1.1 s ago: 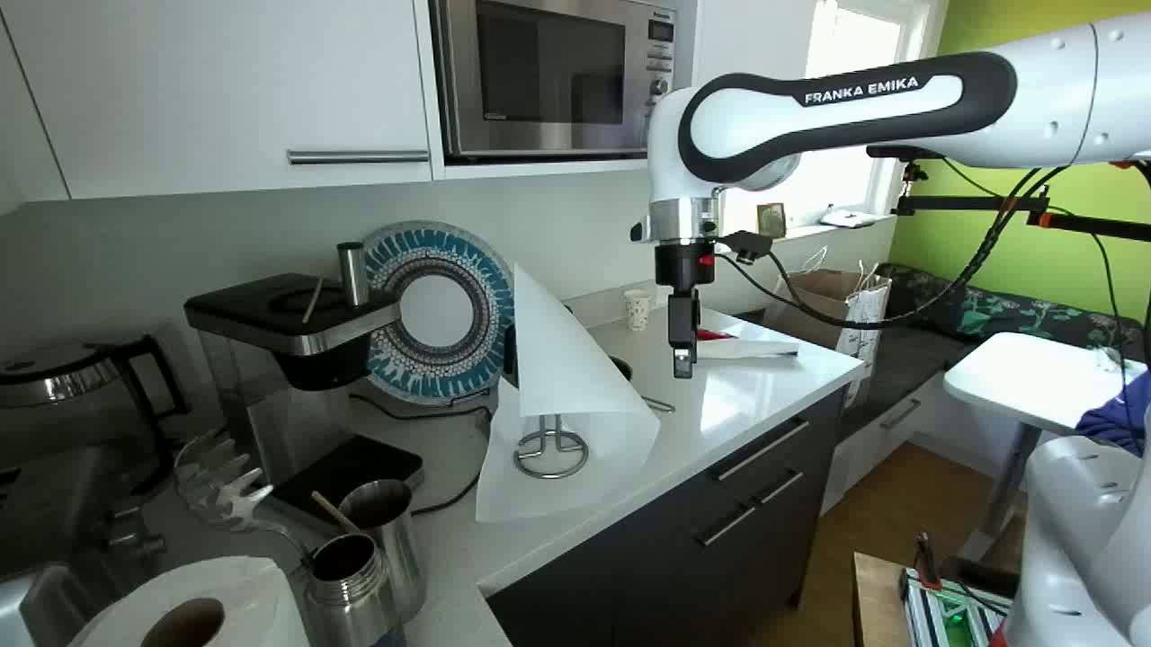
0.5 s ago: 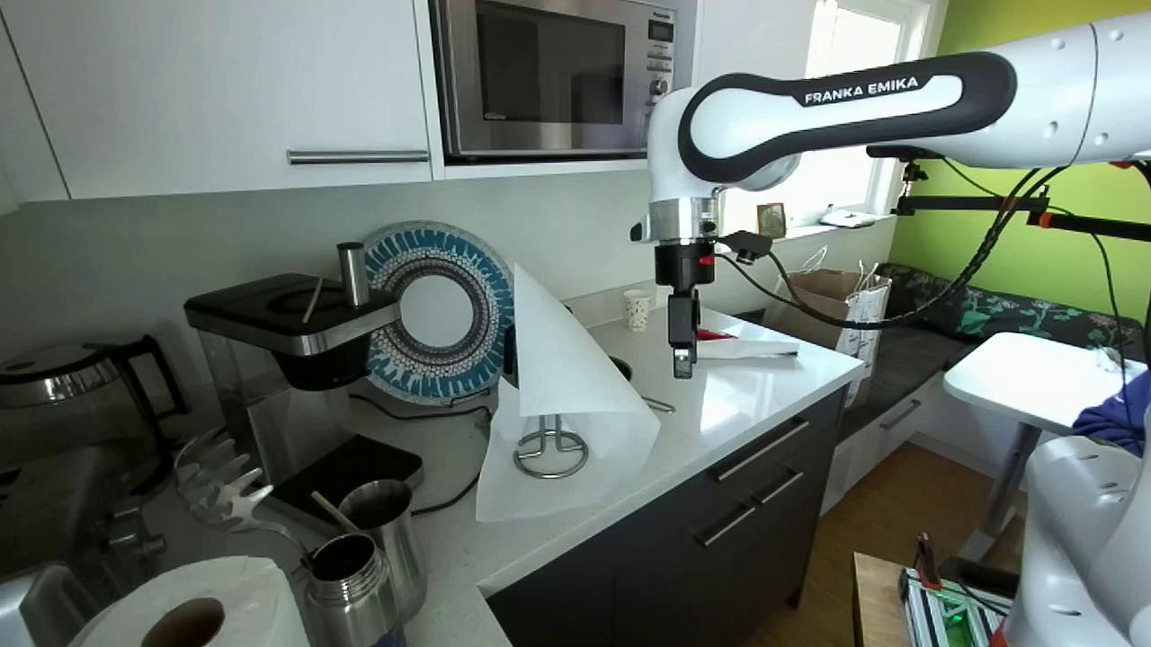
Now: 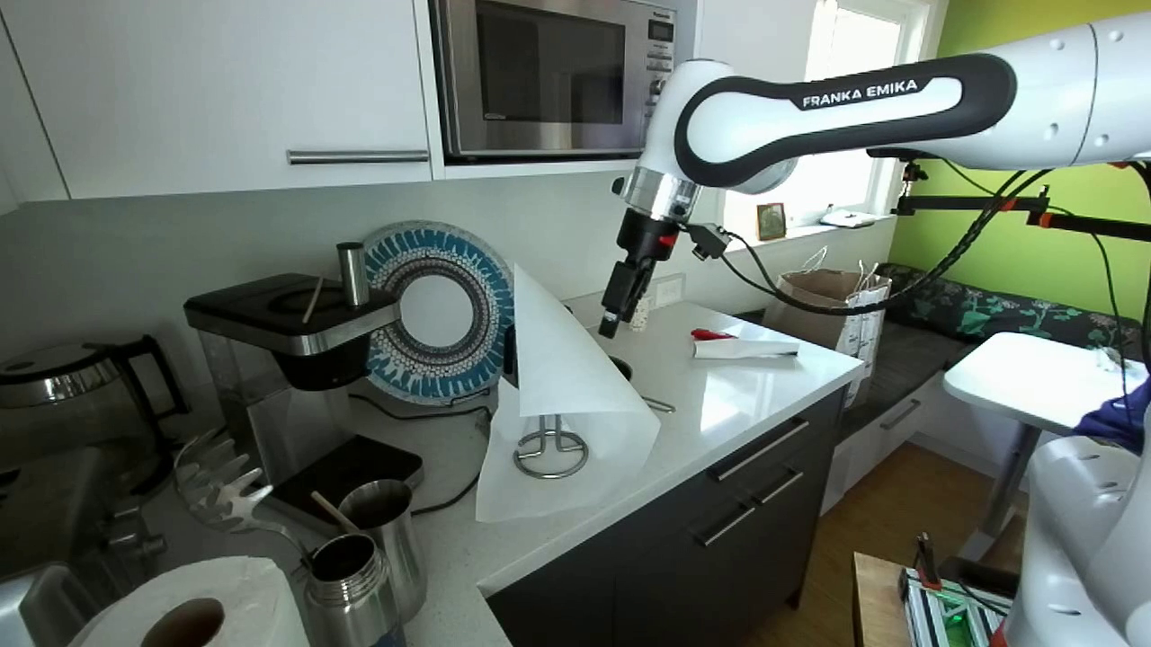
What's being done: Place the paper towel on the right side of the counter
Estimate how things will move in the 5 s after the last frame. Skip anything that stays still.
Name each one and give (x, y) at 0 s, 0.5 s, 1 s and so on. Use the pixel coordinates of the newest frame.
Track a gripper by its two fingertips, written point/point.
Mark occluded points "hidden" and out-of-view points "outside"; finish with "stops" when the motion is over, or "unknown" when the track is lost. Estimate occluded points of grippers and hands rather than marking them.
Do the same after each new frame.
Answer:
white paper towel: (565, 406) (565, 406) (565, 406) (566, 406) (569, 406) (573, 414) (570, 447) stops
gripper: (623, 320)/(607, 336) (572, 293)/(543, 308) (566, 296)/(537, 311) (540, 319)/(520, 333) (546, 297)/(533, 306) (577, 283)/(564, 291) (588, 324)/(579, 335) (597, 352)/(593, 370) (600, 355)/(593, 374) (579, 363)/(572, 382) (571, 374)/(568, 392)

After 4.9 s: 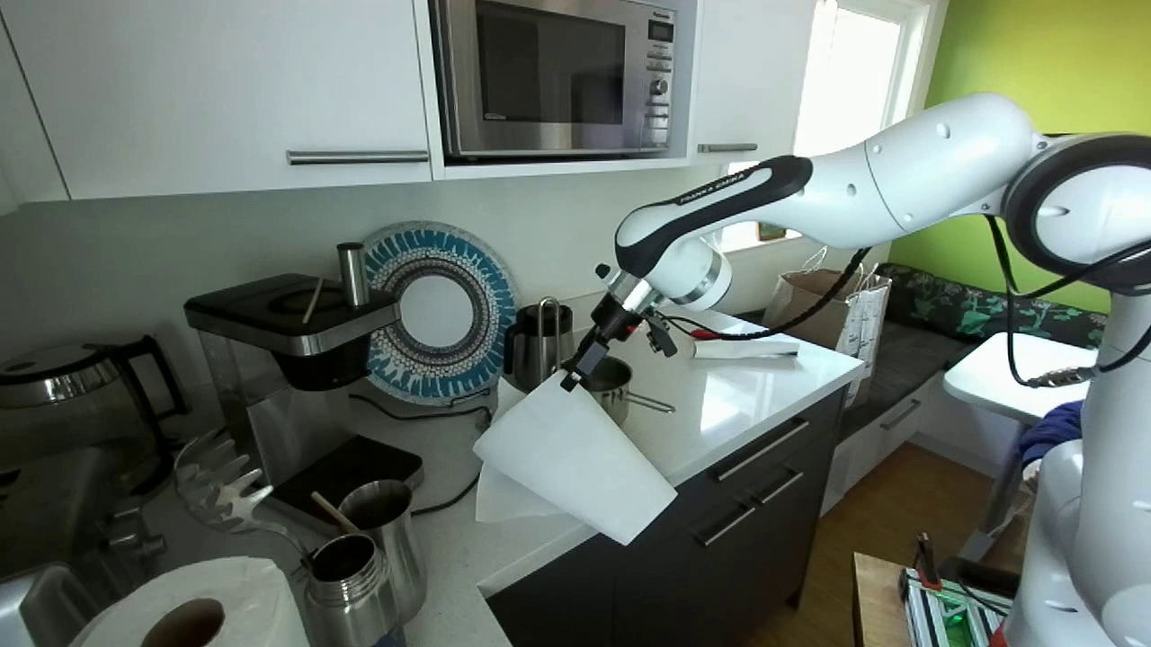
white paper towel: (567, 455) (565, 460) (570, 451) (573, 421) (559, 401) (568, 376) (581, 341) (587, 318) (603, 318) (648, 328) (689, 351)
metal paper towel holder: (550, 399) (549, 399) (549, 399) (525, 402) (444, 467) (466, 501) (475, 530) hidden hidden hidden hidden
gripper: (570, 373)/(567, 390) (566, 397)/(564, 410) (579, 391)/(579, 392) (590, 340)/(590, 341) (588, 320)/(587, 321) (591, 297)/(591, 297) (616, 260)/(615, 260) (626, 247)/(625, 247) (638, 253)/(638, 253) (685, 256)/(684, 257) (700, 275)/(689, 284)

